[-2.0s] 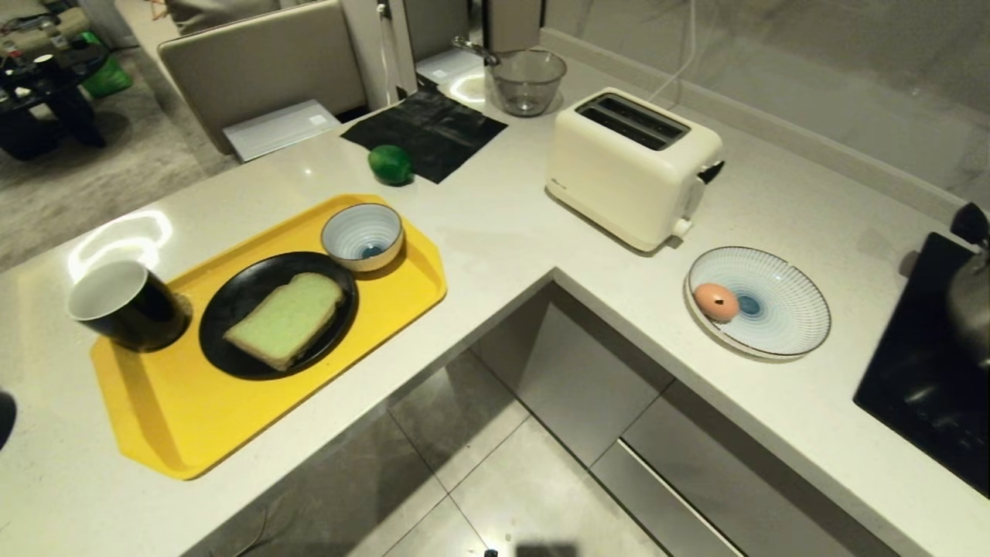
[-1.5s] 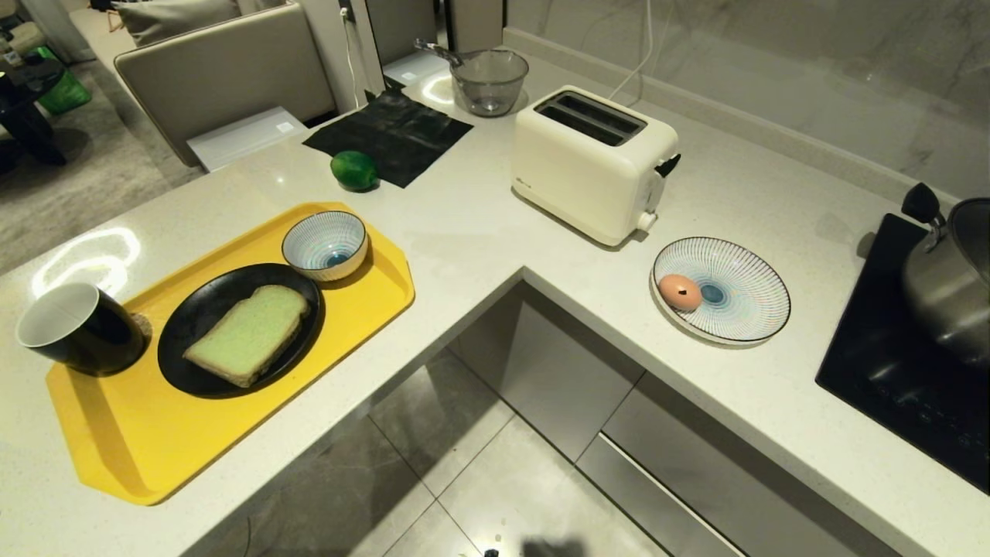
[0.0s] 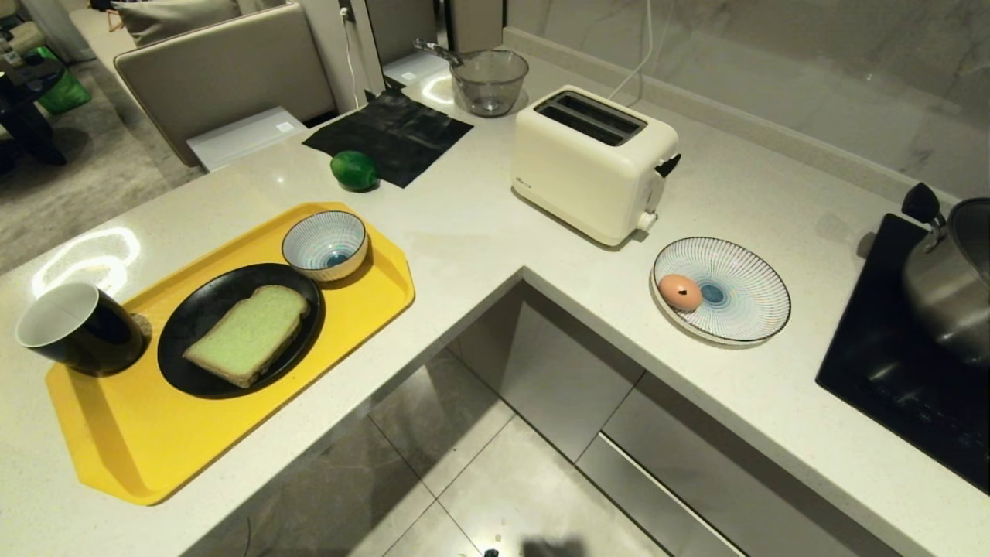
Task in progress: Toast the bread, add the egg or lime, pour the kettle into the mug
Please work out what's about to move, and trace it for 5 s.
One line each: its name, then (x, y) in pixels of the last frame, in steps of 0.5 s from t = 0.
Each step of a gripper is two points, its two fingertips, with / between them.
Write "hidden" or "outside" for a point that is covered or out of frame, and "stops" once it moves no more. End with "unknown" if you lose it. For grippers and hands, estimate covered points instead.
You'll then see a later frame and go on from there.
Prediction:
robot's right gripper: outside outside outside outside (970, 295)/(971, 295) (882, 274)/(900, 270) (789, 278)/(836, 256) (751, 291)/(798, 252) (727, 297)/(771, 251) (697, 301)/(741, 256) (685, 299)/(728, 256)

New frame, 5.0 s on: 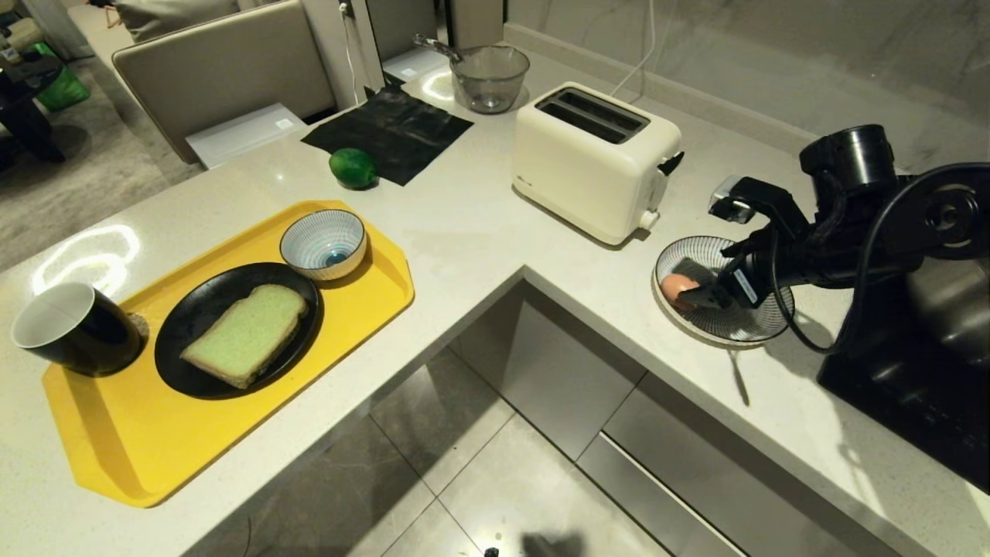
brown egg: (682, 292) (681, 291) (679, 290) (677, 289) (676, 289) (679, 281) (679, 280) (691, 275) (704, 278) (713, 284) (716, 285)
robot's right gripper: (685, 299)/(728, 256) (681, 307)/(722, 265) (673, 306)/(714, 264) (670, 307)/(710, 265) (670, 308)/(707, 270) (680, 296)/(696, 280) (680, 296)/(696, 280) (693, 294)/(710, 277) (706, 292)/(723, 276) (717, 303)/(735, 286) (720, 304)/(738, 287)

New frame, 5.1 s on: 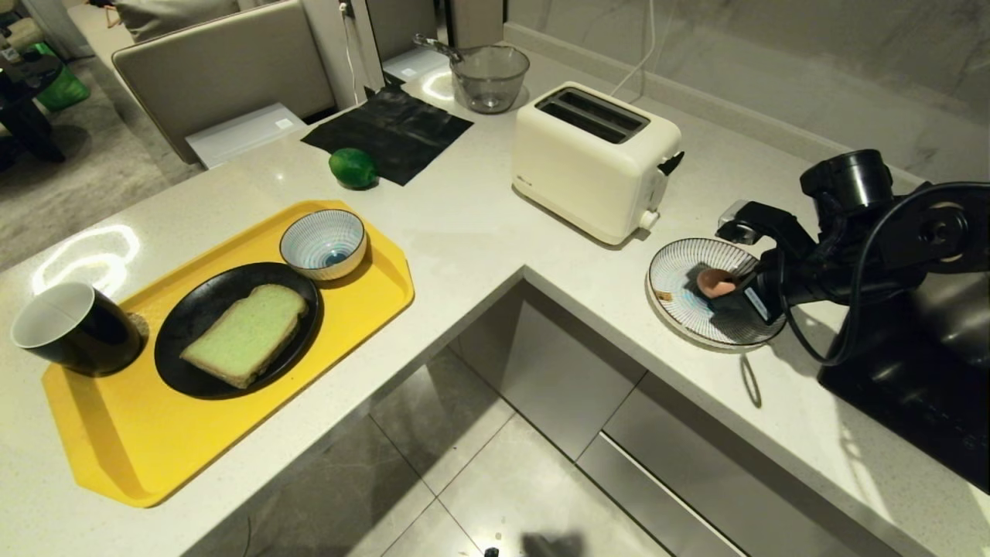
robot's right gripper: (720, 304)/(738, 287) (724, 308)/(743, 291) (717, 316)/(753, 284) (711, 315)/(753, 276) (703, 313)/(747, 271) (701, 314)/(745, 272) (700, 311)/(745, 269) (701, 313)/(746, 271) (708, 309)/(740, 279) (715, 303)/(733, 286) (716, 301)/(734, 284)

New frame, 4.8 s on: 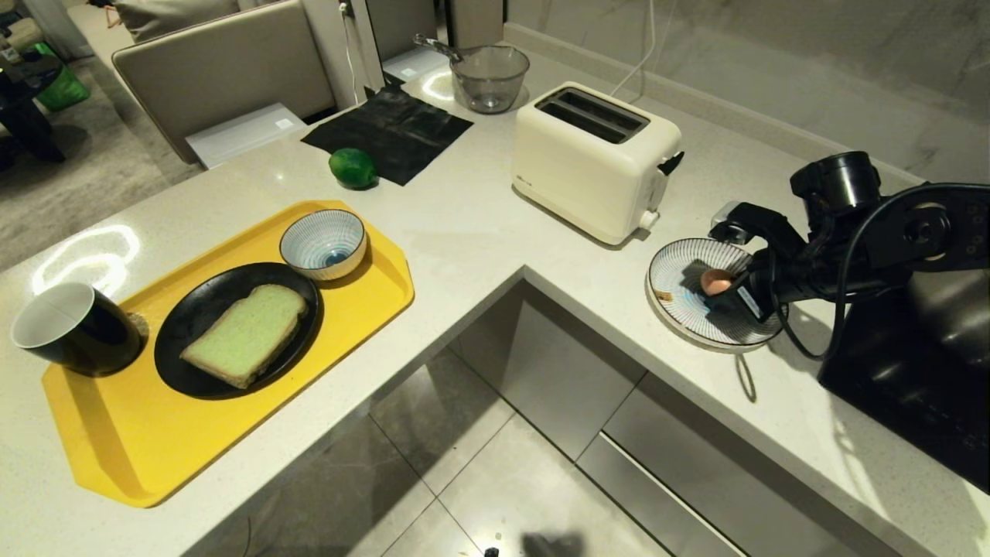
brown egg: (719, 285) (728, 270) (796, 219) (876, 163) (927, 145) (963, 128) (982, 118) (982, 124) (982, 132) (967, 139) (973, 131)
robot's right gripper: (715, 303)/(733, 285) (721, 290)/(741, 273) (774, 241)/(803, 232) (852, 179)/(890, 171) (900, 159)/(942, 156) (925, 138)/(968, 141) (952, 119)/outside (947, 135)/outside (944, 143)/outside (931, 150)/(975, 149) (936, 143)/(981, 142)

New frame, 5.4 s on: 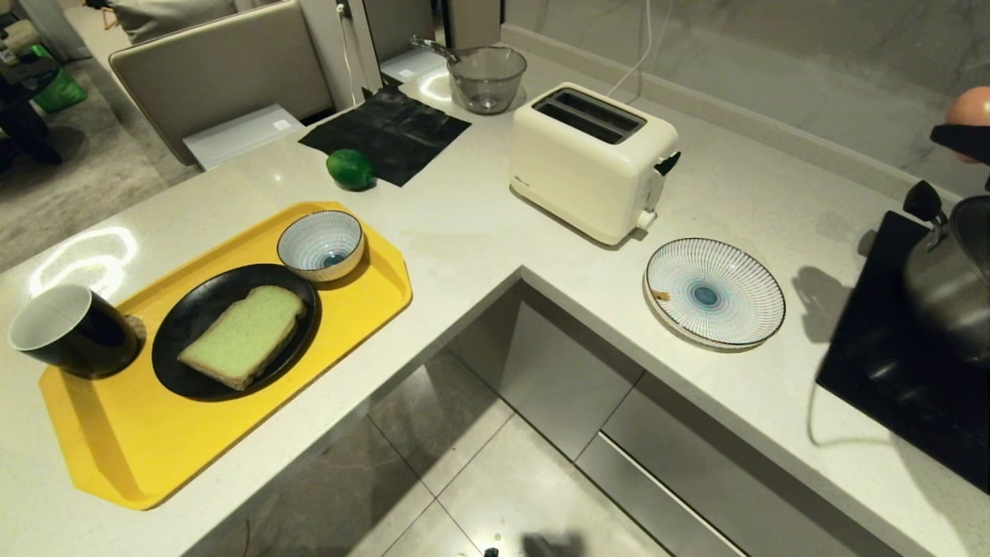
brown egg: (978, 125) (976, 123) (972, 122) (948, 122) (914, 119) (853, 150) (784, 183) (754, 196) (737, 204) (721, 212) (718, 213)
blue and white striped plate: (713, 294) (848, 347) (947, 398) hidden hidden hidden hidden hidden hidden hidden hidden
robot's right gripper: (941, 137)/(986, 135) (940, 135)/(984, 134) (938, 133)/(981, 131) (917, 143)/(959, 140) (886, 125)/(927, 122) (825, 163)/(860, 157) (763, 198)/(795, 188) (714, 220)/(742, 206) (695, 227)/(720, 213) (702, 224)/(727, 210) (706, 225)/(730, 210)

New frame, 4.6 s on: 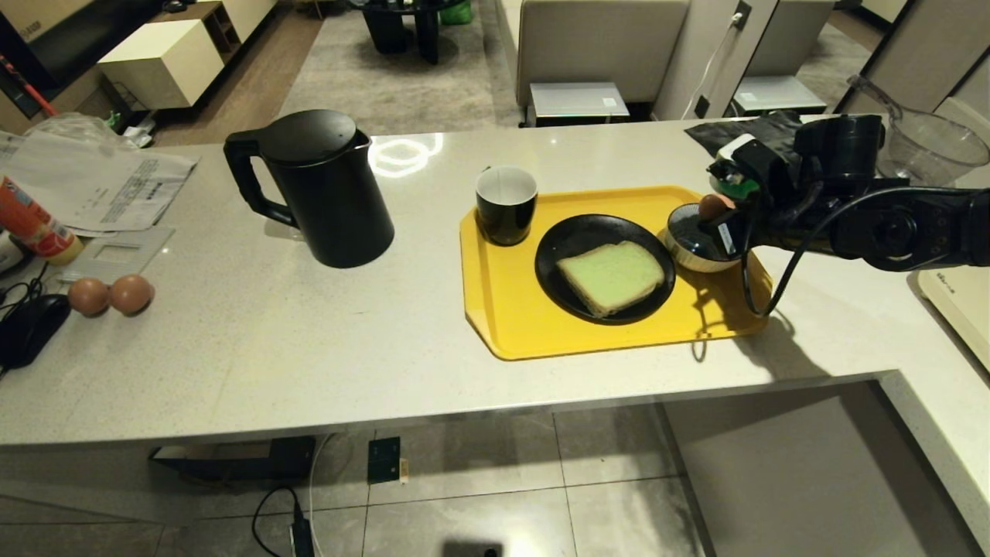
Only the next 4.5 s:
brown egg: (718, 213) (718, 214) (717, 218) (714, 222) (712, 226) (707, 236) stops
robot's right gripper: (704, 225)/(728, 210) (707, 225)/(731, 210) (705, 231)/(729, 216) (703, 236)/(726, 220) (703, 238)/(726, 222) (693, 238)/(734, 210) (699, 206)/(756, 171) (747, 140)/(823, 127) (852, 82)/(894, 86) (961, 75)/(963, 75)

